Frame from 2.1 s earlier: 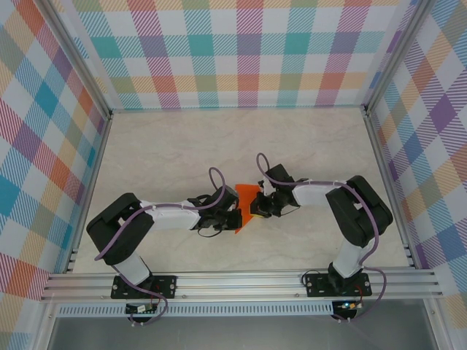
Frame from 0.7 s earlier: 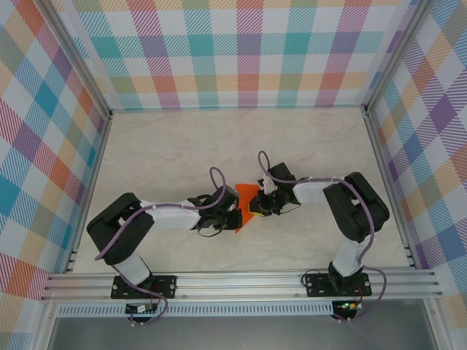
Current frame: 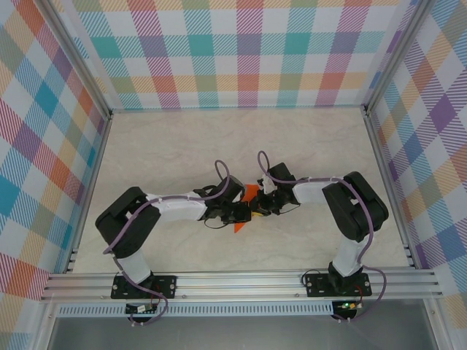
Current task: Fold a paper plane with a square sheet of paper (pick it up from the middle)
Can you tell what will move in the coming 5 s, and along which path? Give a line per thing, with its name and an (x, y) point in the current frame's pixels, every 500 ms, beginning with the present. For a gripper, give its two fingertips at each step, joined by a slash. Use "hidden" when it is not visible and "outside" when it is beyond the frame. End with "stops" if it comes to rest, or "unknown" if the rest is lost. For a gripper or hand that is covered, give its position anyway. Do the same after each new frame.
robot's left gripper: (248, 217)/(249, 217) (245, 222)/(247, 222) (231, 234)/(233, 234) (234, 214)/(237, 214) (236, 211)/(238, 211) (235, 211)/(237, 211) (235, 210)/(238, 210) (234, 219)/(244, 222) stops
robot's right gripper: (248, 212)/(249, 212) (248, 212)/(249, 212) (248, 211)/(249, 212) (252, 199)/(259, 201) (254, 202)/(263, 206) (249, 203)/(255, 206) (249, 207)/(251, 207) stops

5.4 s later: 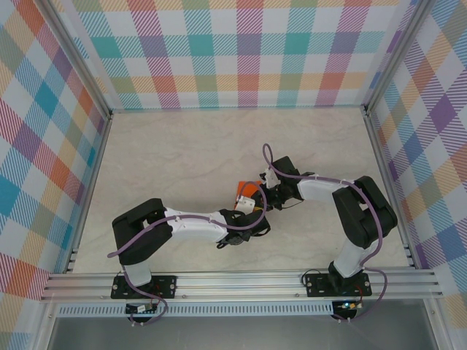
robot's left gripper: (234, 220)/(241, 222) (235, 221)/(239, 222) (234, 220)/(238, 222) (234, 219)/(240, 221) (231, 220)/(242, 224) (220, 215)/(239, 222) (206, 210)/(230, 220) (220, 219)/(237, 230) (231, 216)/(246, 227) (233, 216)/(243, 224) (235, 217)/(241, 221)

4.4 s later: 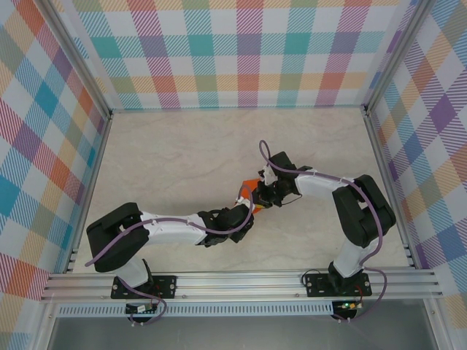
robot's right gripper: (250, 204)/(251, 205) (250, 205)/(251, 205) (250, 206)/(251, 206) (249, 204)/(257, 207) (252, 195)/(264, 198) (251, 205)/(256, 206) (243, 205)/(245, 206) (239, 202)/(242, 203) (241, 199)/(252, 202) (241, 200)/(251, 204) (242, 201)/(249, 204)

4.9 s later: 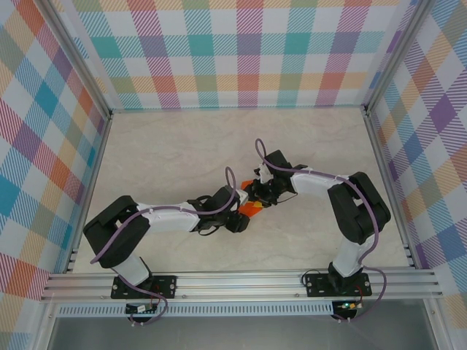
robot's left gripper: (235, 216)/(246, 222) (237, 215)/(246, 221) (236, 215)/(244, 220) (235, 215)/(243, 221) (238, 217)/(240, 218) (232, 216)/(239, 221) (231, 216)/(237, 221) (231, 214)/(237, 218) (234, 216)/(234, 216) (236, 220)/(236, 220) (234, 221)/(234, 221)

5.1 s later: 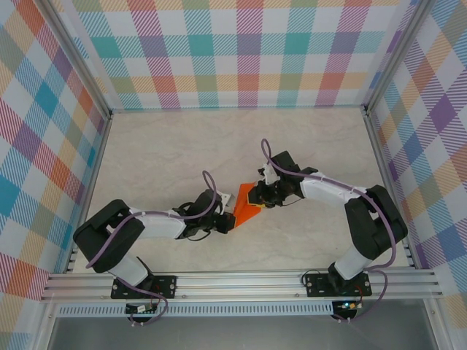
robot's right gripper: (248, 203)/(252, 204) (241, 204)/(243, 205) (240, 203)/(242, 204) (243, 200)/(246, 202) (241, 202)/(245, 203) stops

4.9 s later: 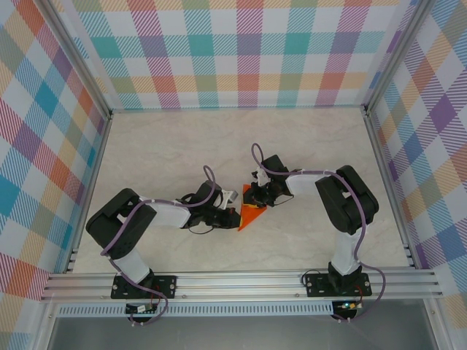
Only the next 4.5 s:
robot's left gripper: (242, 224)/(242, 224) (244, 227)/(244, 227) (242, 228)/(243, 228) (240, 235)/(240, 235) (233, 231)/(234, 231) (243, 221)/(246, 221) (246, 223)/(248, 222) (245, 227)/(247, 226) (243, 234)/(245, 234) (235, 236)/(236, 236)

